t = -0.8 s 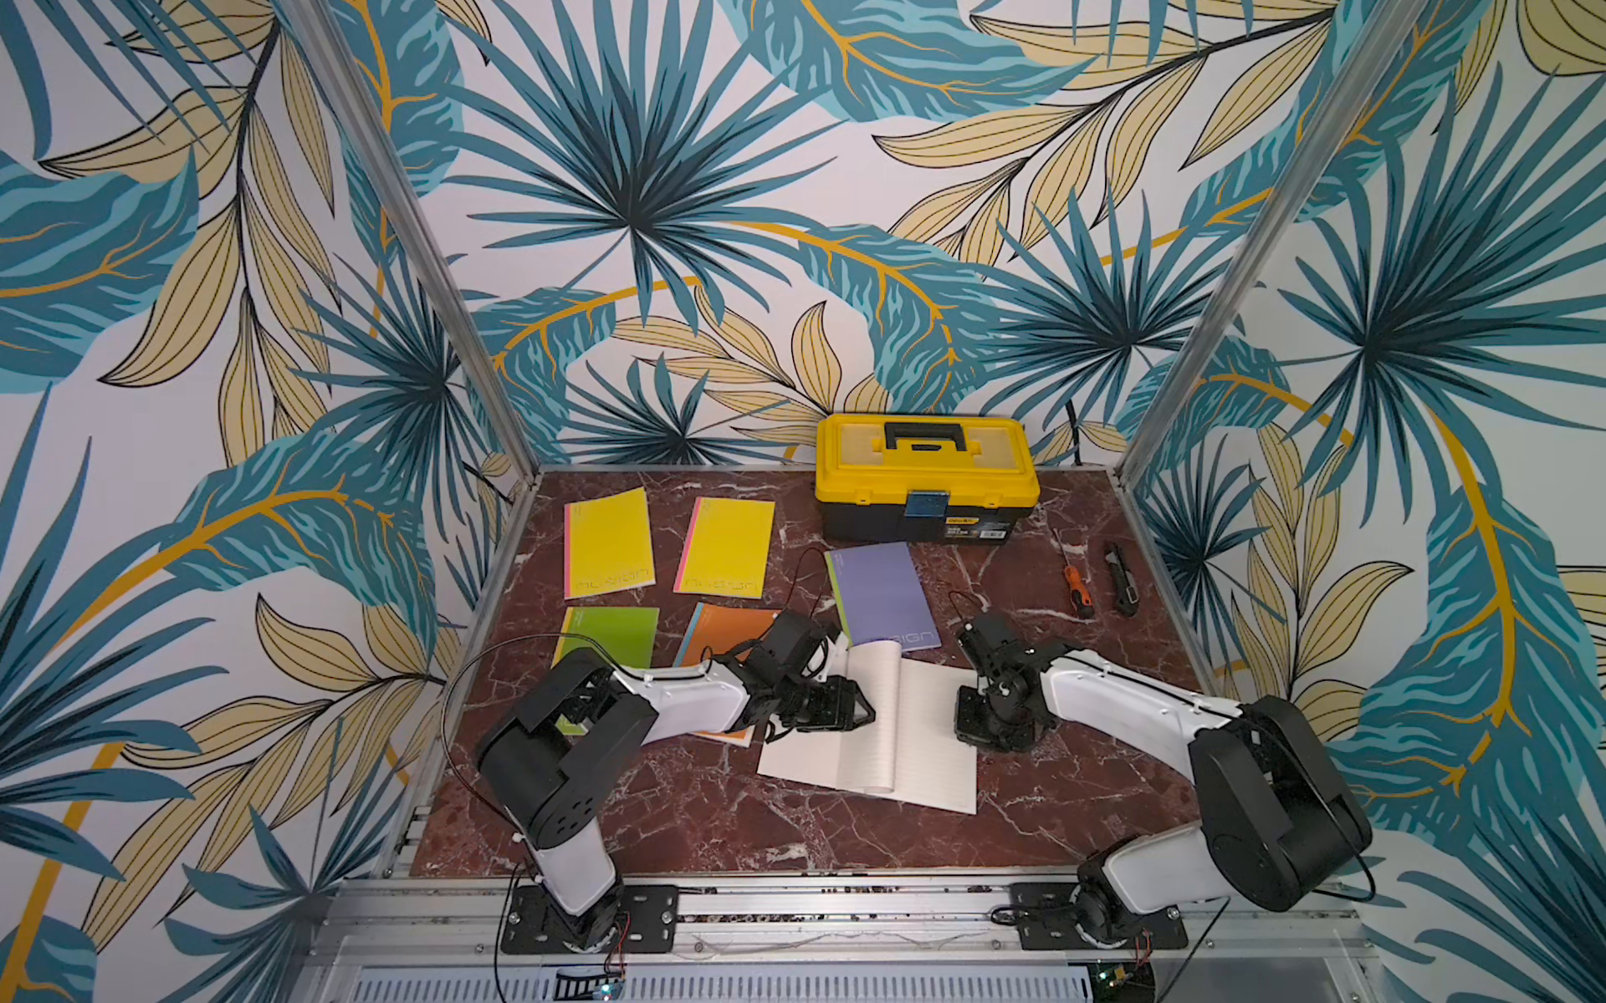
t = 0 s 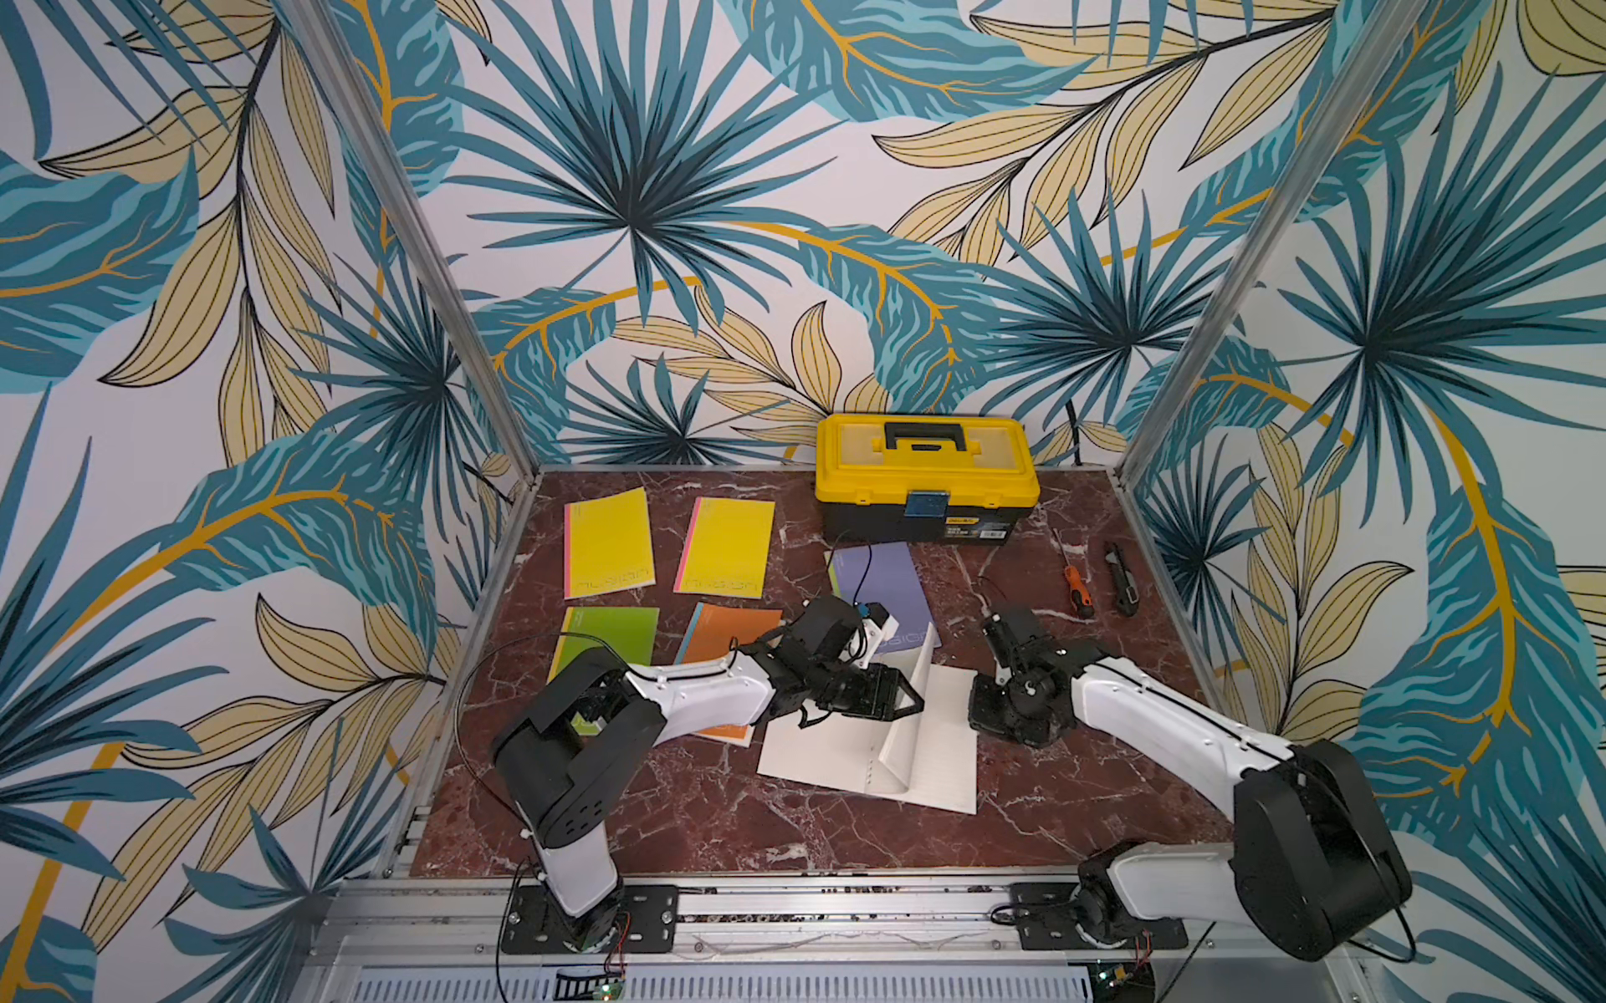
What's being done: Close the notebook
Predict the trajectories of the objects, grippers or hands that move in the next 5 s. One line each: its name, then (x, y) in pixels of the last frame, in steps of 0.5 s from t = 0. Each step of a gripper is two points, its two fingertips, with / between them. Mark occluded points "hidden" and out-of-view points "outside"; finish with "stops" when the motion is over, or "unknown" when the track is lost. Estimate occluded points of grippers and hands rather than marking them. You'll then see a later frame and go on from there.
robot's left gripper: (896, 703)/(922, 706) (924, 701)/(949, 708) (895, 682)/(926, 691) (806, 688)/(839, 692) (778, 691)/(811, 692) (778, 692)/(812, 692) (773, 707)/(807, 707) (773, 721)/(805, 721) (794, 724)/(816, 724) (808, 720)/(810, 720) (805, 712)/(805, 712)
robot's right gripper: (980, 726)/(986, 728) (1005, 692)/(1014, 696) (994, 688)/(1004, 691) (918, 697)/(919, 697) (877, 713)/(878, 713) (883, 732)/(883, 732) (894, 743)/(894, 743) (898, 746)/(898, 746) (902, 749)/(902, 749) (902, 748)/(902, 748) (953, 736)/(973, 742)

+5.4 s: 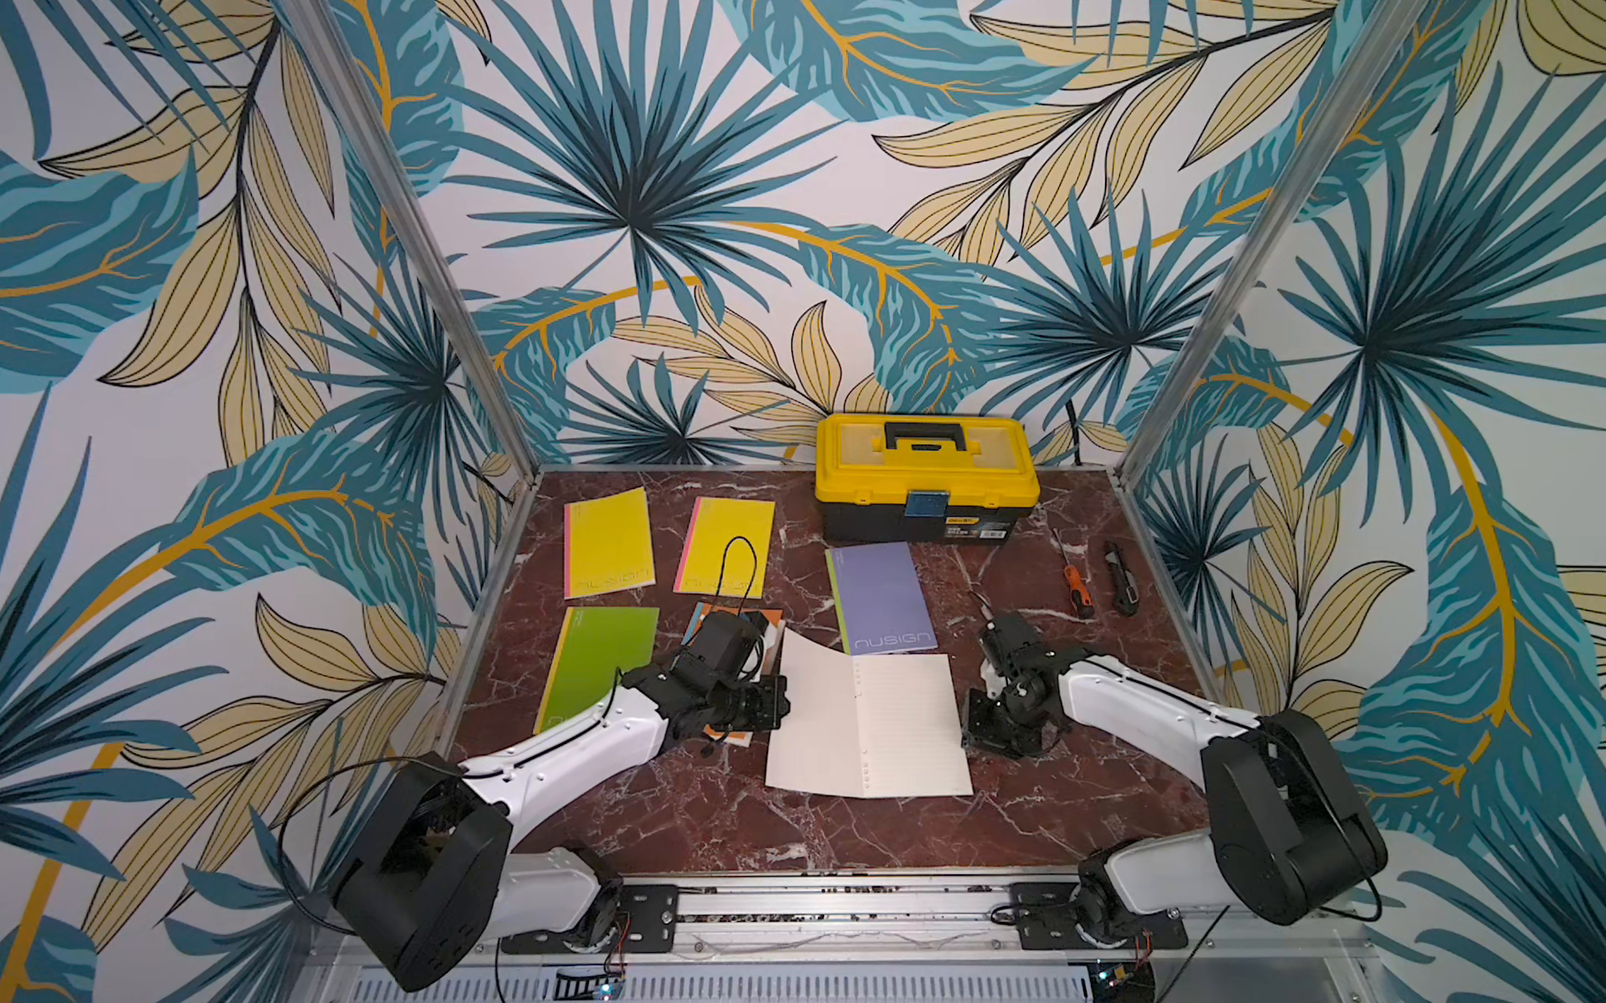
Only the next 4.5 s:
robot's left gripper: (787, 707)/(788, 707) (803, 686)/(817, 687) (859, 682)/(875, 684) (853, 693)/(872, 695) (835, 694)/(857, 696) (776, 623)/(823, 629) (592, 569)/(670, 563) (548, 614)/(618, 600) (570, 616)/(633, 605) (590, 596)/(651, 592)
robot's right gripper: (964, 744)/(981, 750) (927, 735)/(940, 739) (919, 730)/(931, 735) (954, 712)/(972, 720) (958, 701)/(979, 709) (971, 633)/(1015, 647) (1023, 584)/(1089, 605) (1065, 579)/(1136, 596) (1055, 598)/(1119, 614) (1015, 603)/(1072, 611)

